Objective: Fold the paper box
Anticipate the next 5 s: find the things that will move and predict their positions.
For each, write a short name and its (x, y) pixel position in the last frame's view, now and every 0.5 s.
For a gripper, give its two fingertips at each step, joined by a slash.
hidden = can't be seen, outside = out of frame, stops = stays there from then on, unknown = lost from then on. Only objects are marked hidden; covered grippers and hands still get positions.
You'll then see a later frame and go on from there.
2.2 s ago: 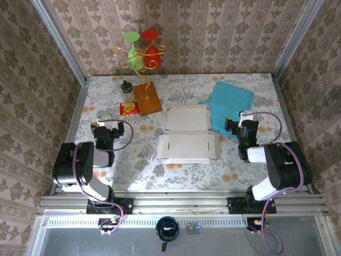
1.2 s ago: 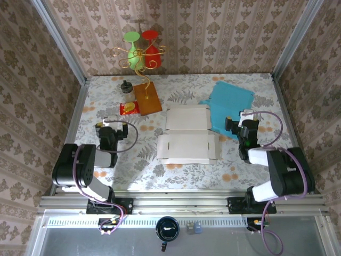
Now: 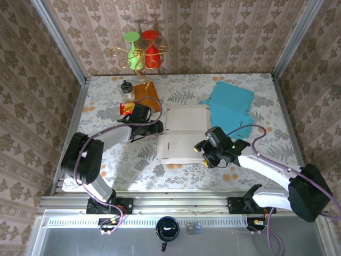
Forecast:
white paper box: (188, 134) (188, 134) (189, 132) (191, 128) (192, 126) (192, 123) (193, 115) (194, 107) (192, 121) (192, 133) (192, 134)
robot's left gripper: (153, 129)/(161, 128) (158, 135)/(165, 133) (160, 135)/(165, 133) (164, 136)/(168, 135) (164, 136)/(169, 135) (165, 137)/(170, 136) (163, 126)/(172, 125) (150, 103)/(162, 100) (139, 99)/(148, 95) (143, 108)/(151, 105) (159, 118)/(166, 109)
robot's right gripper: (197, 150)/(203, 160) (193, 156)/(198, 168) (193, 150)/(196, 161) (200, 143)/(202, 151) (202, 143)/(202, 144) (201, 140)/(201, 141) (200, 118)/(200, 119) (200, 92)/(200, 93) (199, 109)/(199, 109) (193, 107)/(193, 108) (193, 107)/(193, 108)

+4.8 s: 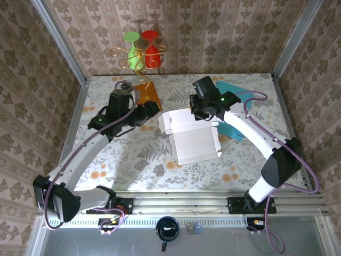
white paper box: (192, 134) (192, 134) (192, 133) (191, 133) (185, 137) (179, 141) (175, 143) (175, 141) stops
robot's left gripper: (151, 115)/(159, 109) (166, 117)/(170, 105) (160, 114)/(163, 104) (162, 113)/(164, 109) (162, 118)/(168, 112) (136, 120)/(143, 114) (126, 139)/(132, 133) (128, 145)/(134, 142) (132, 146)/(138, 144) (137, 144)/(144, 145) (144, 142)/(150, 144)
robot's right gripper: (192, 107)/(192, 108) (193, 106)/(193, 107) (193, 107)/(193, 107) (193, 105)/(193, 105) (191, 105)/(191, 106) (182, 110)/(182, 110) (167, 115)/(168, 115) (166, 115)/(167, 115) (166, 117)/(166, 117) stops

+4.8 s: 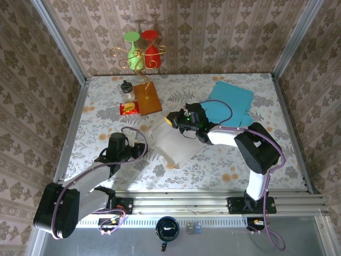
white paper box: (176, 139) (176, 139) (176, 139) (175, 139) (173, 139) (173, 139) (173, 140) (173, 140) (171, 137) (167, 132) (168, 128)
robot's left gripper: (140, 144)/(147, 145) (147, 142)/(152, 145) (150, 140)/(155, 143) (149, 137)/(155, 140) (149, 135)/(155, 137) (150, 134)/(153, 134) (150, 132)/(151, 132) (149, 131)/(150, 131) (147, 129)/(148, 129) (141, 121)/(142, 121) (146, 115)/(146, 115)
robot's right gripper: (165, 117)/(166, 118) (166, 118)/(166, 118) (166, 118)/(166, 118) (165, 117)/(166, 118) (165, 117)/(165, 118) (165, 117)/(165, 118) (166, 117)/(166, 117) (166, 116)/(166, 116) (166, 115)/(169, 123) (193, 97)/(198, 108) (200, 101)/(207, 110)

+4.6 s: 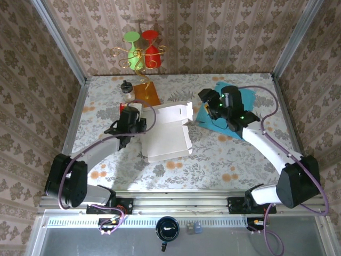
white paper box: (166, 131) (168, 127) (170, 123) (172, 120) (171, 121) (170, 122) (171, 122) (173, 121) (176, 120) (178, 125) (181, 131)
robot's left gripper: (141, 120)/(142, 120) (147, 114)/(147, 114) (152, 114)/(152, 114) (154, 116)/(155, 116) (155, 116)/(155, 116) (155, 117)/(156, 117) (155, 117)/(156, 117) (155, 117)/(156, 117) (155, 117)/(156, 117) (161, 118)/(161, 118) (160, 124)/(161, 124)
robot's right gripper: (199, 95)/(204, 105) (201, 102)/(208, 109) (204, 96)/(208, 97) (198, 97)/(201, 98) (192, 100)/(195, 101) (187, 102)/(191, 101) (187, 103)/(193, 101) (186, 103)/(191, 101) (191, 101)/(192, 101) (199, 101)/(199, 101) (200, 110)/(200, 110)

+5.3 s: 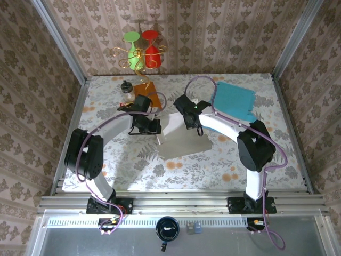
white paper box: (183, 135) (183, 138) (183, 140) (183, 141) (183, 142) (183, 142) (182, 140) (182, 139) (182, 139) (180, 139) (179, 140)
robot's right gripper: (198, 120)/(199, 120) (198, 127)/(199, 127) (198, 127)/(200, 127) (198, 127)/(201, 127) (201, 129)/(202, 129) (202, 129)/(202, 129) (202, 130)/(203, 130) (202, 130)/(203, 130) (202, 130)/(202, 130) (201, 132)/(202, 132) (200, 133)/(200, 133)

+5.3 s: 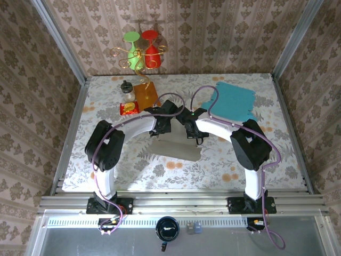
white paper box: (178, 139) (178, 139) (178, 139) (180, 138) (183, 137) (186, 136) (185, 138) stops
robot's left gripper: (160, 129)/(160, 129) (160, 129)/(161, 129) (160, 129)/(161, 129) (162, 127)/(171, 128) (145, 117)/(154, 116) (128, 132)/(135, 129) (149, 143)/(155, 141) (155, 140)/(160, 138) (159, 133)/(165, 131) (162, 129)/(168, 128) (159, 128)/(166, 127)
robot's right gripper: (200, 133)/(201, 133) (200, 133)/(201, 133) (200, 134)/(201, 133) (201, 133)/(202, 133) (203, 136)/(203, 136) (202, 149)/(202, 149) (195, 157)/(195, 157) (190, 148)/(196, 156) (178, 127)/(188, 130) (166, 128)/(174, 129) (168, 127)/(169, 127)

